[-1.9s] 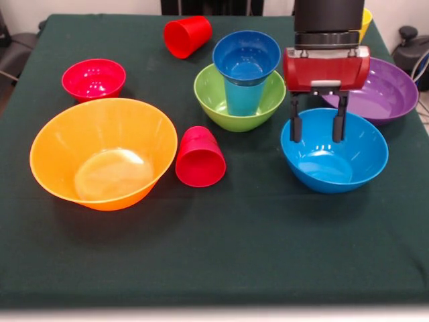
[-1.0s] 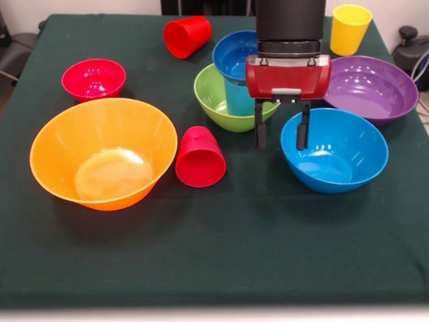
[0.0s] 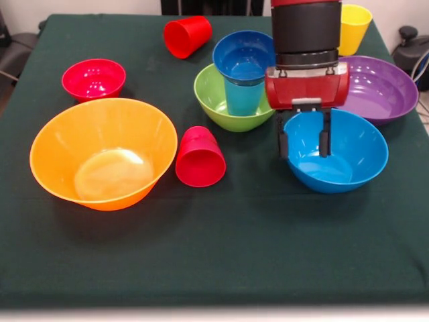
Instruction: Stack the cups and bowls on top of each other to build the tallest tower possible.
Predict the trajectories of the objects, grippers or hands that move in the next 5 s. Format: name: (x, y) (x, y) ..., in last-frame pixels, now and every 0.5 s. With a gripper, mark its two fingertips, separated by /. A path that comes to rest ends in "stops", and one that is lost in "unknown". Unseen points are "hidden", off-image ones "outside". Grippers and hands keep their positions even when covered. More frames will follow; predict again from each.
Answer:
large light blue bowl: (334, 150) (342, 148) (343, 148) (336, 147) (331, 155) (323, 163) (317, 164) (320, 153) (333, 133) (337, 115) (321, 104)
red robot gripper with black fingers: (284, 158)/(324, 157) (286, 161)/(322, 160) (282, 159)/(317, 160) (273, 157)/(300, 158) (273, 157)/(290, 158) (266, 160)/(281, 161) (262, 164)/(276, 162) (265, 155)/(279, 153) (278, 140)/(291, 137) (283, 124)/(297, 122) (268, 116)/(281, 113)

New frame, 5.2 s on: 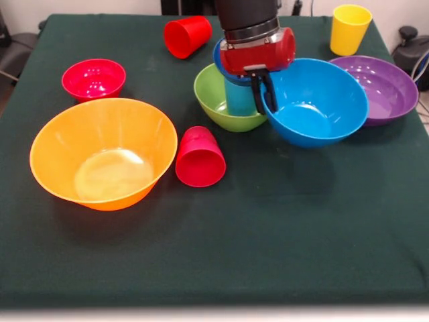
large light blue bowl: (314, 102) (328, 97) (342, 93) (351, 91) (354, 92) (357, 92) (362, 79) (366, 55) (359, 47) (317, 39) (302, 19)
red robot gripper with black fingers: (261, 114)/(274, 112) (272, 111)/(286, 108) (285, 107)/(298, 104) (293, 106)/(307, 103) (295, 108)/(309, 104) (296, 107)/(311, 103) (298, 93)/(314, 89) (303, 71)/(319, 67) (296, 62)/(312, 59) (258, 52)/(273, 49) (245, 30)/(259, 27)

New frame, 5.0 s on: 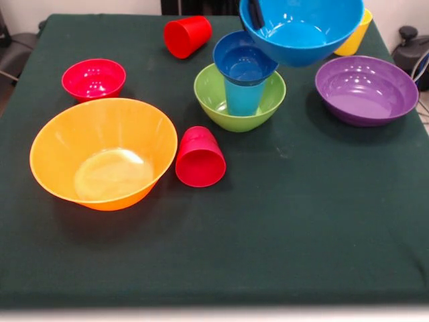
large light blue bowl: (302, 20) (301, 13) (288, 9) (288, 6) (291, 5) (294, 5) (295, 4) (289, 6) (278, 8) (271, 9) (273, 10)
red robot gripper with black fingers: (245, 31)/(259, 28) (246, 23)/(259, 20) (235, 18)/(249, 15) (235, 16)/(249, 12) (239, 15)/(252, 11) (241, 14)/(255, 11) (241, 13)/(255, 10) (234, 14)/(247, 11) (221, 17)/(235, 13) (213, 18)/(228, 14) (213, 20)/(229, 16)

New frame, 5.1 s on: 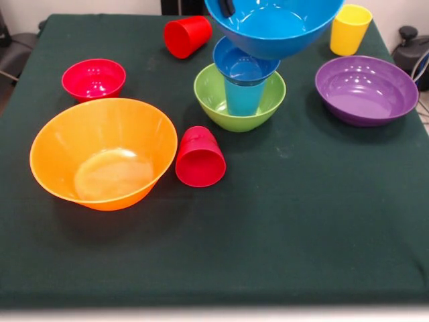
large light blue bowl: (274, 10) (302, 24) (294, 38) (274, 38) (269, 38) (276, 39) (291, 38) (280, 28) (260, 11) (272, 0) (316, 0)
red robot gripper with black fingers: (214, 20)/(229, 16) (233, 36)/(250, 32) (225, 53)/(241, 49) (206, 53)/(223, 49) (201, 52)/(218, 48) (209, 54)/(225, 49) (222, 53)/(239, 49) (211, 40)/(228, 36) (193, 23)/(210, 19) outside outside

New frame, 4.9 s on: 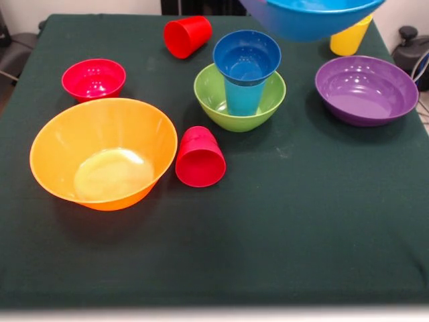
large light blue bowl: (310, 0) (340, 0) (336, 0) (315, 0) (301, 2) (296, 13) (285, 35) (286, 44) (286, 33) (288, 15) (289, 7)
red robot gripper with black fingers: outside outside outside outside outside (211, 21)/(229, 17) (206, 46)/(223, 42) (210, 56)/(227, 54) (209, 42)/(226, 39) (208, 17)/(225, 14) (208, 5)/(226, 2)

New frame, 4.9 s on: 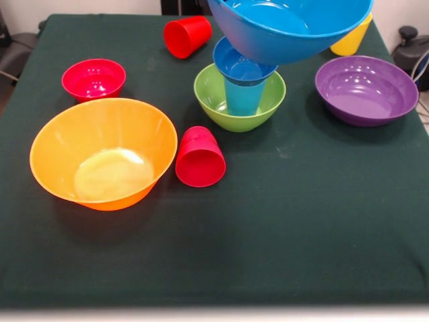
large light blue bowl: (289, 7) (289, 7) (288, 7) (276, 10) (260, 11) (250, 11) (245, 10) (252, 10) (259, 13) (262, 16) (262, 16)
red robot gripper with black fingers: (208, 5)/(226, 2) (208, 6)/(226, 2) (208, 6)/(225, 3) (199, 9)/(216, 6) (186, 11)/(202, 8) (181, 10)/(195, 7) (179, 9)/(193, 6) (187, 9)/(201, 6) (195, 12)/(209, 9) (200, 15)/(214, 12) (200, 15)/(214, 13)

